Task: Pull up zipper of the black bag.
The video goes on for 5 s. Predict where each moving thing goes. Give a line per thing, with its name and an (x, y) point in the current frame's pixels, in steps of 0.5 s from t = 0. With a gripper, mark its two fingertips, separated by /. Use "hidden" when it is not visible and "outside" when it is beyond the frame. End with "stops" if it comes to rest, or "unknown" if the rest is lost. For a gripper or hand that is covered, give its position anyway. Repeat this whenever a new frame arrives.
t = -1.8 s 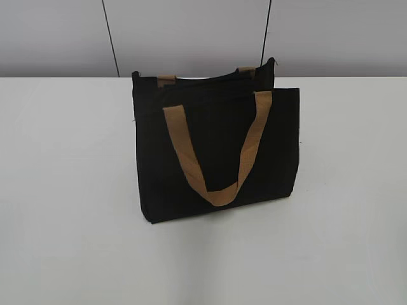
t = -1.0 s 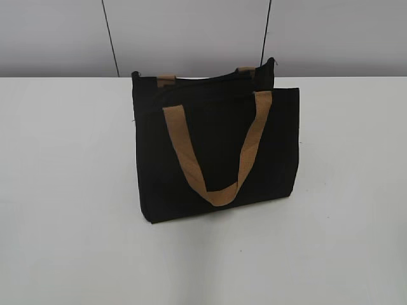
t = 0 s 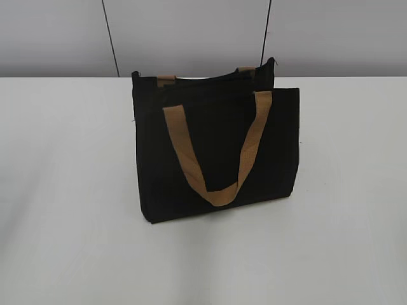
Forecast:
silver zipper pull: hidden hidden hidden hidden hidden hidden hidden (120, 85) (140, 87) (155, 90) (155, 90)
robot's left gripper: outside outside/(17, 61) (84, 122)/(106, 131) (122, 148)/(140, 161) (139, 150)/(153, 162) (144, 150)/(152, 156) (147, 148)/(147, 148) (126, 118)/(126, 118) (114, 84)/(115, 84) (113, 77)/(113, 78) (112, 71)/(112, 71)
robot's right gripper: outside outside outside outside outside outside outside outside outside outside (351, 178)/(365, 158)

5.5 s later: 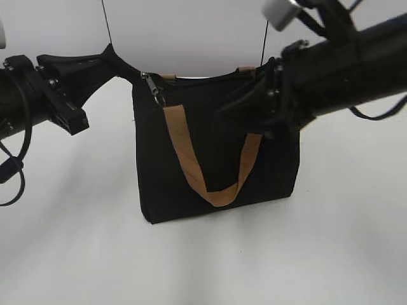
silver zipper pull: (155, 90) (154, 89) (153, 86) (149, 82) (155, 91) (188, 87) (233, 80) (259, 78) (256, 83) stops
robot's left gripper: (112, 64)/(112, 64) (112, 63)/(112, 64) (112, 63)/(112, 63) (111, 77)/(111, 77) (90, 107)/(90, 107) (88, 114)/(88, 114) (87, 118)/(87, 118) (86, 120)/(86, 120) (54, 129)/(80, 127) (24, 159)/(58, 154) outside
robot's right gripper: (219, 121)/(230, 107) (146, 104)/(157, 91) (151, 97)/(158, 91) (154, 93)/(157, 91) (169, 92)/(169, 92) (205, 86)/(205, 86) (271, 71)/(271, 71) (275, 71)/(277, 70) (268, 91)/(284, 85) (274, 102)/(292, 91) (337, 110)/(356, 94)

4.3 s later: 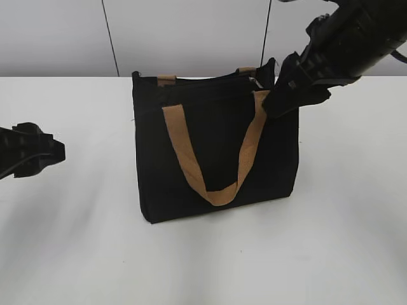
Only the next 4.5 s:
robot's left gripper: (36, 158)/(67, 154) outside/(17, 161) outside stops
robot's right gripper: (264, 111)/(282, 100) (304, 91)/(322, 78) outside outside stops

